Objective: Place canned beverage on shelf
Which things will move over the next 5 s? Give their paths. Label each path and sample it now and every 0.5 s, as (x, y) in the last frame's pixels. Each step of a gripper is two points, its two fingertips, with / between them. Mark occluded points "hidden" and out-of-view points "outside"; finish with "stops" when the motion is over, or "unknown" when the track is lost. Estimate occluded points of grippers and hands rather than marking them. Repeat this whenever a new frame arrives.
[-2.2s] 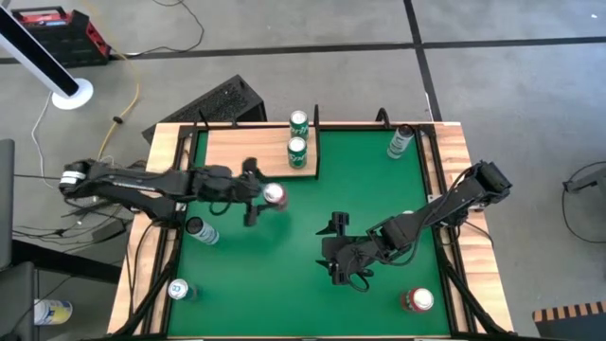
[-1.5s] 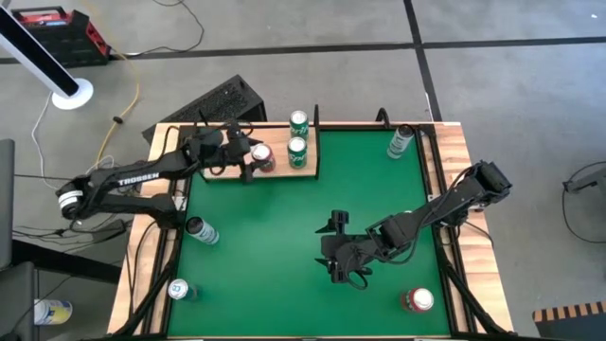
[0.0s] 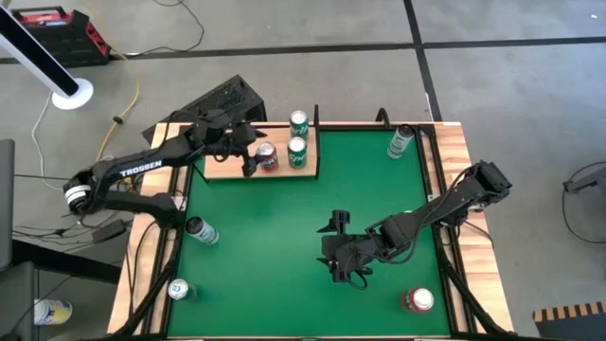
red soda can: (267, 157) (267, 157) (268, 157) (267, 151) (266, 144) (267, 140) (268, 135) stops
robot's left gripper: (268, 136)/(273, 155) (269, 164)/(272, 178) (270, 167)/(270, 167) (267, 157)/(267, 157) (267, 151)/(267, 151) (268, 154)/(268, 154) (267, 145)/(267, 145) (267, 142)/(267, 142) (266, 141)/(266, 141) (268, 141)/(268, 141) (273, 144)/(273, 144)

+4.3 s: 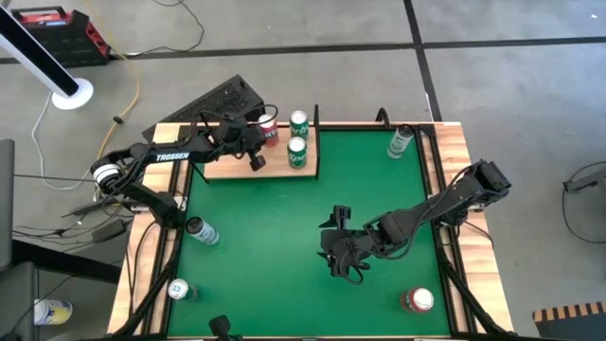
robot's left gripper: (267, 141)/(267, 141) (268, 140)/(268, 140) (280, 149)/(280, 149) (262, 164)/(262, 164) (242, 196)/(242, 196) (236, 196)/(236, 196) (236, 194)/(235, 196) (234, 190)/(233, 197) stops
robot's right gripper: (317, 253)/(319, 228) (317, 253)/(320, 228) (318, 253)/(320, 228) (316, 253)/(320, 228) (317, 268)/(324, 245) (371, 295)/(389, 279) (405, 301)/(427, 288) (414, 307)/(436, 293) (416, 305)/(438, 291) (410, 297)/(430, 283) (410, 298)/(433, 286)

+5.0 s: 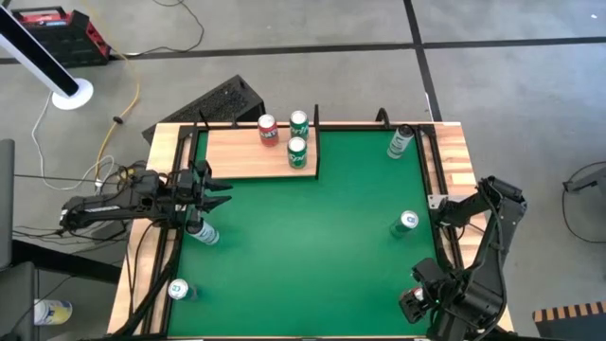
red soda can: (417, 300) (417, 300) (417, 300) (417, 300) (416, 301) (415, 302) (414, 302) (411, 302) (390, 292) (339, 247) (328, 235)
robot's right gripper: (410, 298)/(433, 286) (412, 301)/(436, 291) (412, 303)/(436, 293) (412, 304)/(435, 294) (408, 306)/(432, 296) (412, 305)/(436, 295) (412, 307)/(435, 297) (406, 308)/(428, 297) (386, 297)/(403, 284) (341, 254)/(353, 237) (312, 215)/(319, 198)

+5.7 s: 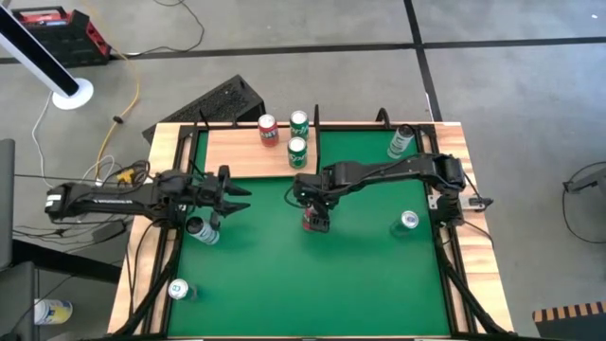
robot's left gripper: (251, 194)/(250, 204) (256, 194)/(253, 209) (269, 194)/(266, 213) (301, 202)/(297, 220) (318, 201)/(314, 218) (321, 195)/(318, 212) (322, 192)/(320, 210) (322, 190)/(320, 215) (320, 193)/(319, 217) (317, 196)/(316, 220) (321, 202)/(320, 225)
robot's right gripper: (313, 221)/(317, 204) (312, 222)/(317, 201) (333, 215)/(338, 192) (352, 225)/(362, 203) stops

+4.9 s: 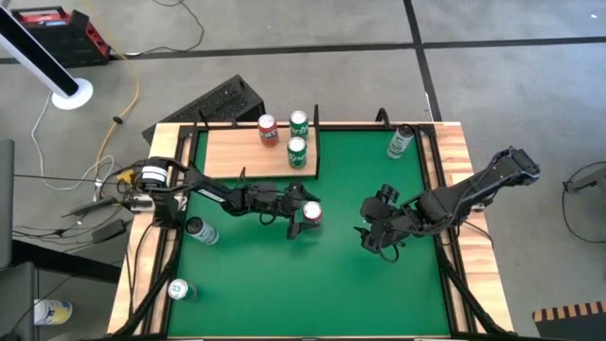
red soda can: (312, 216) (311, 217) (283, 191) (265, 162) (267, 156) stops
robot's left gripper: (321, 202)/(320, 225) (320, 205)/(319, 222) (293, 180)/(293, 200) (268, 145)/(273, 161) (272, 142)/(277, 155) (272, 140)/(278, 154) (271, 138)/(279, 156) (268, 130)/(277, 150) (266, 162)/(265, 189) (246, 207)/(237, 235) (246, 201)/(241, 229)
robot's right gripper: (353, 227)/(363, 205) (354, 227)/(363, 205) (352, 224)/(363, 203) (352, 223)/(362, 201) (350, 224)/(360, 202) (351, 225)/(361, 203) (351, 225)/(361, 203) (351, 225)/(361, 203) (351, 225)/(361, 203) (349, 224)/(359, 202) (388, 216)/(408, 202)

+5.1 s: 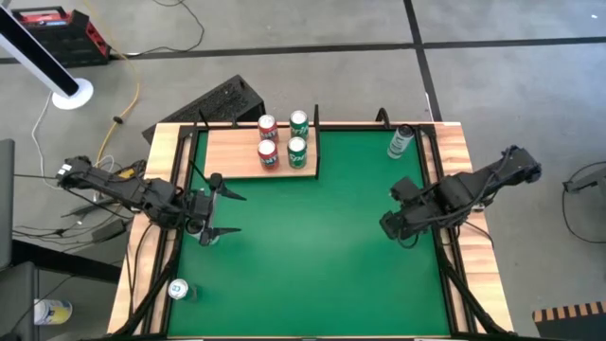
slim green can: hidden hidden hidden hidden hidden (379, 220) (322, 206) (262, 178) (272, 191) (281, 205) (287, 220)
robot's left gripper: (246, 201)/(241, 229) (246, 201)/(241, 229) (246, 201)/(241, 229) (246, 201)/(241, 229) (246, 201)/(241, 229) (246, 202)/(241, 230) (246, 197)/(243, 224) (246, 198)/(243, 224) (242, 184)/(246, 209) (240, 177)/(247, 201) (249, 179)/(258, 202)
robot's right gripper: (387, 218)/(406, 204) (397, 217)/(420, 208) (398, 223)/(420, 214) (396, 225)/(418, 216) (400, 225)/(415, 218) (380, 218)/(394, 210) (326, 210)/(337, 197) (268, 180)/(275, 163) (258, 167)/(260, 151) (282, 208)/(280, 192) (288, 221)/(285, 206)

